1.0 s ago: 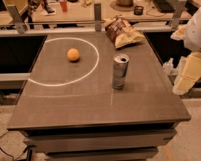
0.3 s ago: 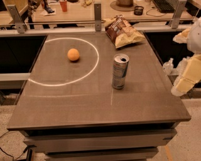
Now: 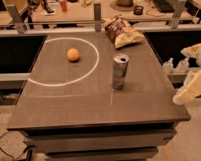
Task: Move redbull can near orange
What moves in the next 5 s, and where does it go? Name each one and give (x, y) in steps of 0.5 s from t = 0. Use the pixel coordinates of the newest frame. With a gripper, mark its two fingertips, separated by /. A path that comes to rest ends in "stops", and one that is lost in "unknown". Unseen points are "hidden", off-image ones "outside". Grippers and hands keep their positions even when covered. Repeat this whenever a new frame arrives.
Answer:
white robot gripper with yellow fingers: (175, 100)/(182, 52) (170, 108)/(182, 63) (167, 108)/(182, 66) (163, 103)/(180, 63) (160, 103)/(175, 63) (147, 102)/(164, 63) (135, 101)/(152, 63) (122, 99)/(143, 64) (111, 96)/(135, 63) (105, 94)/(130, 62) (104, 89)/(124, 64)

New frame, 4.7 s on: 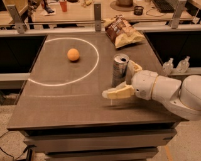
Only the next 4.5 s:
silver and blue Red Bull can: (120, 71) (118, 72) (117, 72) (116, 72) (114, 72) (108, 58) (103, 47) (100, 44) (97, 43) (93, 43)
white robot gripper with yellow fingers: (104, 94)/(129, 62) (103, 86)/(122, 64) (104, 81)/(118, 66) (106, 79)/(116, 66) (105, 77)/(114, 66) (100, 64)/(108, 52) (96, 53)/(104, 43) (93, 48)/(100, 40) (89, 46)/(96, 38) (86, 46)/(93, 38)

